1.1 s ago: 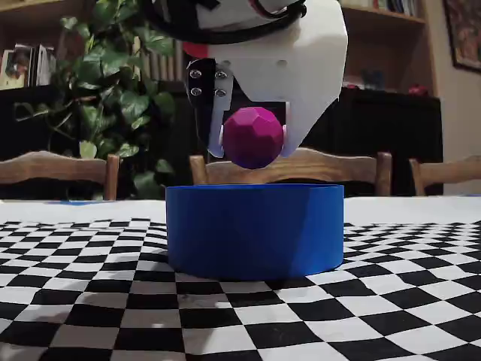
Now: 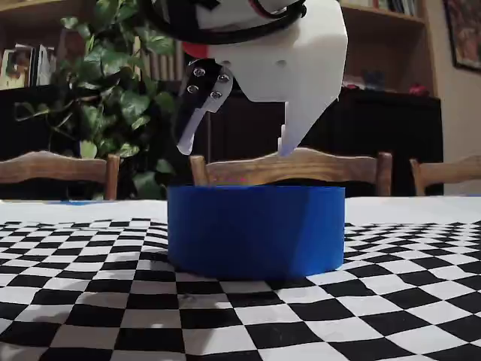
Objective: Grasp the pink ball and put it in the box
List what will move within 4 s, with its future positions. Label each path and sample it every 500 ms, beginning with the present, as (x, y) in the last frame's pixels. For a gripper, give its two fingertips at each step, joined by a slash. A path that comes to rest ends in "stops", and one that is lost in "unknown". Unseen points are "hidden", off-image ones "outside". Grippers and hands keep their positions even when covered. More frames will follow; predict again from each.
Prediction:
white robot gripper: (184, 152)/(283, 153) (211, 104)/(278, 106) (239, 56)/(273, 58) (266, 8)/(268, 10) (268, 34)/(271, 37) (270, 70)/(272, 74) (270, 121)/(273, 127) (272, 162)/(274, 168) (273, 198)/(275, 204)

